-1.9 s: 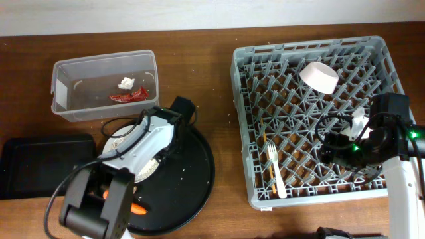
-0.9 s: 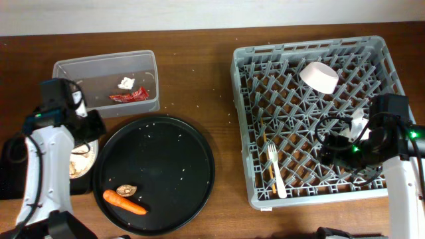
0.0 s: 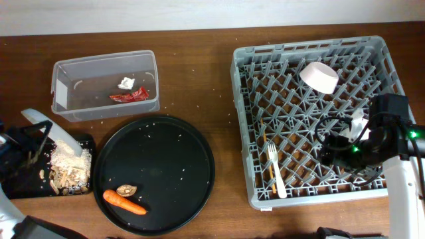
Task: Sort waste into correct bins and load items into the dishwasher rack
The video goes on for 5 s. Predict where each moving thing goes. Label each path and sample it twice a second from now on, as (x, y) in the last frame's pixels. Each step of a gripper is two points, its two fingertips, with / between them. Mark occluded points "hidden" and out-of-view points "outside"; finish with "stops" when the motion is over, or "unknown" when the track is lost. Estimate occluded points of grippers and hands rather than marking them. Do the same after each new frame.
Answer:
white plate: (52, 132) (48, 136) (74, 142) (113, 148) (153, 155) (168, 157) (170, 159) (172, 161) (207, 144) (297, 78) hidden
robot's left gripper: (51, 123)/(51, 123) (42, 128)/(42, 128) (40, 134)/(40, 134) (70, 115)/(70, 115) (182, 151)/(182, 151) (148, 152)/(173, 152) (89, 168)/(119, 149) stops
robot's right gripper: (318, 157)/(346, 166) (318, 157)/(346, 166) (318, 157)/(346, 166) (318, 158)/(346, 167) (318, 158)/(346, 167) (311, 155)/(345, 165) (215, 171)/(243, 162) (185, 166)/(206, 161) (227, 125)/(227, 125) (343, 75)/(343, 75) (291, 94)/(295, 94)

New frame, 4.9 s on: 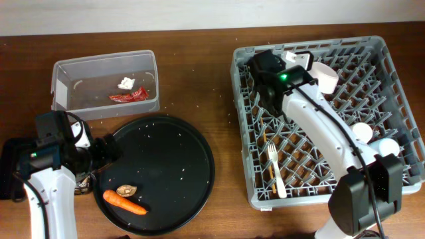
white plate: hidden (294, 103) (296, 105) (279, 105) stops
orange carrot: (124, 202) (124, 202) (124, 202) (124, 202) (131, 202) (142, 202) (158, 206) (160, 206) (159, 203) (155, 195) (74, 167)
brown walnut shell: (126, 191) (126, 191) (126, 191) (126, 191) (133, 190) (143, 191) (156, 194) (159, 195) hidden hidden (156, 171)
round black tray: (154, 175) (154, 175) (154, 175) (154, 175) (160, 175) (168, 173) (177, 172) (179, 172) (180, 169) (183, 161) (183, 161)
robot's left gripper: (91, 168)/(120, 149) (91, 168)/(120, 149) (91, 168)/(120, 149) (91, 168)/(120, 149) (91, 168)/(120, 149) (91, 168)/(120, 149) (114, 184)/(140, 163) (157, 212)/(182, 189) (153, 196)/(163, 184) (148, 191)/(154, 185) (68, 164)/(73, 157)
robot's right gripper: (312, 91)/(312, 91) (251, 107)/(286, 103) (318, 106)/(321, 106) (299, 110)/(304, 110) (209, 156)/(213, 153) (218, 157)/(223, 155) (222, 125)/(238, 120) (282, 114)/(303, 115) (283, 115)/(303, 116) (283, 117)/(304, 118) (284, 119)/(304, 119)

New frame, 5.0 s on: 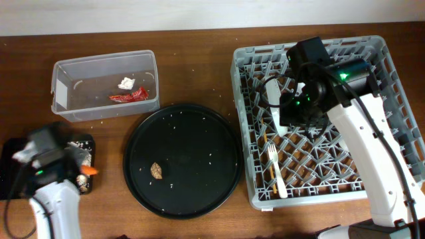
rice and food scraps: (69, 168) (69, 168) (78, 166) (89, 166) stops
orange carrot: (74, 167) (56, 183) (76, 182) (84, 176) (62, 185) (60, 189) stops
brown walnut shell: (156, 171) (156, 171) (156, 171) (156, 171) (156, 171) (156, 171) (156, 171) (135, 170) (59, 153) (55, 162) (54, 166)
rectangular black bin: (47, 167) (47, 167) (54, 169) (65, 171) stops
robot's left gripper: (68, 164)/(73, 157) (46, 185)/(49, 177) (73, 181)/(76, 173) (72, 172)/(76, 165) (55, 186)/(58, 178) (74, 158)/(87, 138) (143, 169)/(162, 161) (145, 164)/(150, 161) (41, 151)/(44, 146) (46, 167)/(52, 157) (92, 136)/(106, 125)

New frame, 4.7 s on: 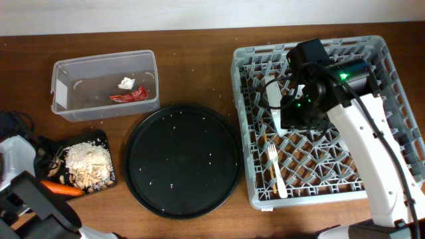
robot's left gripper: (46, 168)/(54, 156) (142, 133)/(165, 130) (118, 127)/(151, 127) (98, 154)/(140, 153) (98, 154)/(140, 153) (98, 154)/(140, 153) (98, 154)/(140, 153) (98, 154)/(140, 153) (95, 158)/(134, 154) (106, 154)/(141, 151) (106, 154)/(141, 151)
robot's right gripper: (285, 122)/(306, 123) (304, 107)/(340, 113) (314, 115)/(352, 119) (320, 155)/(360, 156) (308, 167)/(346, 163) (295, 142)/(332, 135) (288, 149)/(322, 140) stops

